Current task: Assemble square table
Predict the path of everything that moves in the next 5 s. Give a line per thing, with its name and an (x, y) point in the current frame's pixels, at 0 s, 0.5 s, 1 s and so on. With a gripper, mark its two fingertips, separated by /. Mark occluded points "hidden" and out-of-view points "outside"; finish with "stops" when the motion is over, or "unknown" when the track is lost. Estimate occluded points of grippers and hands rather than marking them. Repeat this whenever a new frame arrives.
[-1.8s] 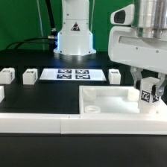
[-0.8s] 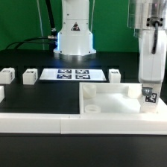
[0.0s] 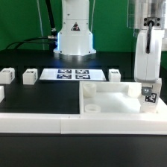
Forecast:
gripper: (148, 88)/(148, 93) (148, 85)/(148, 96) (148, 85)/(148, 96) (148, 85)/(148, 96) (158, 65)/outside (154, 63)/outside (144, 61)/outside (141, 62)/outside (125, 71)/(152, 70) (124, 71)/(149, 70) (110, 68)/(133, 68)

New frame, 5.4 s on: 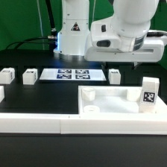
white table leg: (115, 76) (115, 76) (115, 76) (115, 76) (115, 76) (115, 76) (110, 68) (97, 62) (84, 57) (76, 56) (76, 59)
gripper: (108, 68)/(130, 68) (105, 71)/(126, 72) (107, 74)/(128, 76) (106, 75)/(127, 78) (111, 76)/(121, 77) (111, 76)/(120, 77) (106, 70)/(116, 71) (85, 40)/(97, 41) (85, 49)/(97, 49) (71, 52)/(85, 52) (69, 54)/(83, 54)

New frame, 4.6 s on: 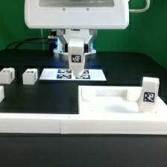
white table leg: (77, 57) (76, 59) (80, 69) (92, 73) (95, 77) (93, 86) (92, 91) (91, 93) stops
gripper: (70, 53)/(84, 53) (68, 54)/(83, 54) (72, 63)/(88, 63) (77, 64)/(92, 64) (89, 71)/(105, 71) (87, 80)/(102, 81) (85, 86)/(100, 87) (85, 87)/(99, 88) (76, 86)/(108, 89) (75, 86)/(109, 89) (73, 83)/(107, 85)

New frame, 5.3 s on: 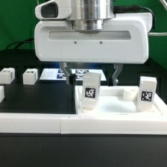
white table leg: (147, 96) (147, 96) (147, 96) (149, 96) stops
white square tabletop: (116, 102) (116, 102) (117, 102) (119, 102) stops
gripper: (75, 84)/(109, 85) (74, 88)/(108, 90) (82, 89)/(97, 90) (84, 88)/(95, 91) (86, 87)/(89, 92) (83, 86)/(102, 93) (75, 87)/(106, 91) (81, 85)/(114, 86) (87, 85)/(101, 87) (87, 84)/(90, 88) (86, 84)/(93, 90)

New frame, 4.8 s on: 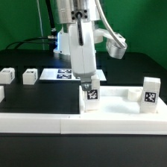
gripper: (87, 84)/(87, 89) (86, 83)/(108, 89) (76, 86)/(108, 86) (81, 90)/(101, 90) (85, 89)/(96, 92) (95, 87)/(92, 94) (98, 85)/(94, 98) (94, 84)/(105, 98) (81, 93)/(111, 98) (83, 94)/(107, 98) (89, 95)/(97, 99)

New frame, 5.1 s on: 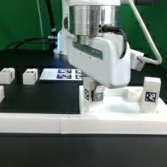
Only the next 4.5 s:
white table leg: (151, 97) (150, 97) (150, 97) (150, 97) (151, 97) (151, 97) (150, 96) (150, 96) (148, 96) (144, 96)
white table leg: (94, 96) (93, 96) (94, 96) (94, 96) (94, 96) (94, 96) (94, 96) (94, 96) (91, 95) (88, 94)
white square tabletop: (120, 103) (120, 103) (120, 103) (120, 103) (120, 103) (120, 103) (120, 103) (119, 103) (118, 102) (115, 101)
gripper: (90, 95)/(96, 99) (97, 95)/(93, 100) (91, 94)/(99, 102) (91, 92)/(121, 96) (85, 94)/(118, 95) (81, 94)/(111, 91) (85, 94)/(104, 92) (87, 94)/(102, 95) (87, 91)/(99, 96) (82, 89)/(94, 94)

